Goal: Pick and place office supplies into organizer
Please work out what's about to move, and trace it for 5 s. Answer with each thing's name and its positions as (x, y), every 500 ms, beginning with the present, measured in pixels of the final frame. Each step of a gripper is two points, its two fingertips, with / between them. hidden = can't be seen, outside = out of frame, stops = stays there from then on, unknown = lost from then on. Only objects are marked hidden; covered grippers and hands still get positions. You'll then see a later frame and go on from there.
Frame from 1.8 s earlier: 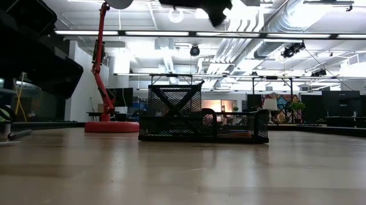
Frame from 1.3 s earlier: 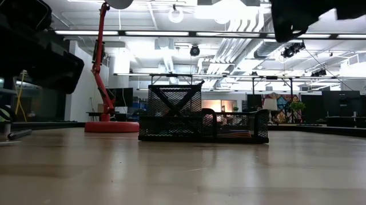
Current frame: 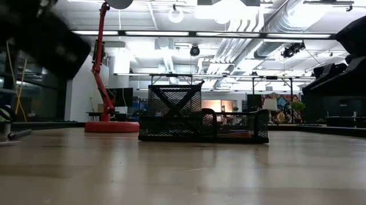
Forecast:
robot's left gripper: (70, 11)/outside (94, 33)/(95, 15) (48, 57)/(42, 36) outside outside outside outside outside outside outside outside
robot's right gripper: (309, 92)/(301, 92) (311, 99)/(302, 98) stops

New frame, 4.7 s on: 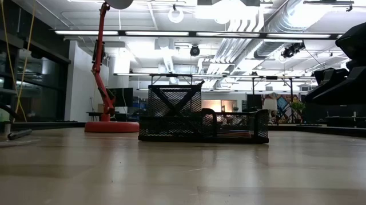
red-handled scissors: (9, 143) (10, 143) (11, 143) (13, 143) (30, 146) (43, 146) (52, 145) (60, 144) stops
robot's left gripper: outside outside outside outside outside outside (24, 113)/(23, 114) outside outside outside outside

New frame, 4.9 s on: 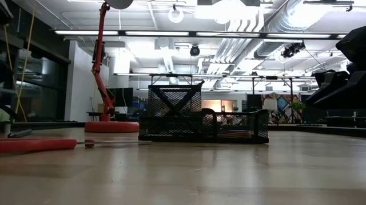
red-handled scissors: (60, 144) (60, 144) (60, 144) (61, 144) (62, 144) (62, 146) (59, 147) (63, 147) (68, 147) stops
robot's left gripper: outside outside outside (2, 131)/outside (5, 130)/outside (8, 118)/(8, 118) outside outside outside outside outside
robot's right gripper: (312, 106)/(304, 104) (313, 108)/(304, 106) (313, 109)/(305, 107) (313, 110)/(305, 108) (313, 110)/(305, 108) (313, 110)/(305, 108) (313, 110)/(305, 108) (314, 111)/(305, 108) stops

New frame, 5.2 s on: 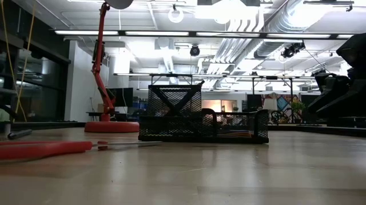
red-handled scissors: (70, 146) (73, 147) (75, 146) (75, 146) (77, 144) (78, 142) (81, 146) (86, 152) stops
robot's left gripper: outside outside outside (7, 103)/outside (2, 130)/outside (3, 154)/outside (16, 91)/(15, 91) (34, 66)/(34, 66) outside (12, 116)/outside (13, 132)/outside
robot's right gripper: (314, 114)/(306, 111) (314, 114)/(306, 111) (314, 114)/(306, 111) (314, 114)/(306, 111) (314, 114)/(306, 111) (314, 114)/(306, 111) (314, 114)/(306, 111) (315, 115)/(306, 112) (315, 115)/(306, 112) (314, 115)/(305, 111) (325, 121)/(312, 115)

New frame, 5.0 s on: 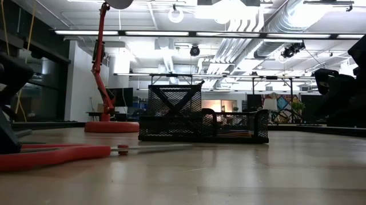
red-handled scissors: (84, 151) (71, 148) (86, 150) (86, 147) (87, 144) (92, 136) (98, 126) (99, 125) (100, 123) stops
robot's left gripper: (13, 132)/outside (9, 150)/outside outside outside outside (6, 153)/(5, 153) (10, 146)/(9, 146) (12, 144)/(12, 144) (9, 145)/(9, 145) (10, 144)/(10, 144) (14, 140)/(14, 140)
robot's right gripper: (325, 121)/(312, 115) (324, 119)/(312, 115) (312, 89)/(304, 93) (296, 77)/(293, 84) (301, 77)/(297, 85) (288, 69)/(285, 78) (259, 52)/(256, 65) (214, 56)/(211, 77) (182, 36)/(177, 65) (186, 61)/(182, 89) (189, 66)/(182, 98)

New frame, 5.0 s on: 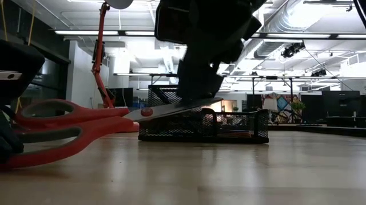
red-handled scissors: (102, 121) (102, 121) (105, 117) (106, 116) (107, 115) (108, 114) (109, 113) (109, 115) (109, 117) (127, 116) (161, 69)
robot's left gripper: (14, 140)/(14, 140) (14, 139)/(14, 139) (16, 138)/(16, 138) (11, 140)/(11, 140) (15, 138)/(15, 138) (21, 135)/(21, 135) (27, 130)/(27, 130) outside outside outside outside
robot's right gripper: (189, 66)/(182, 98) (150, 68)/(147, 92) (164, 115)/(163, 132) (146, 88)/(147, 109) (158, 90)/(157, 114) (164, 96)/(162, 112) (167, 108)/(167, 109) (174, 114)/(174, 114) (181, 132)/(181, 132) (199, 140)/(199, 140) (229, 82)/(229, 82)

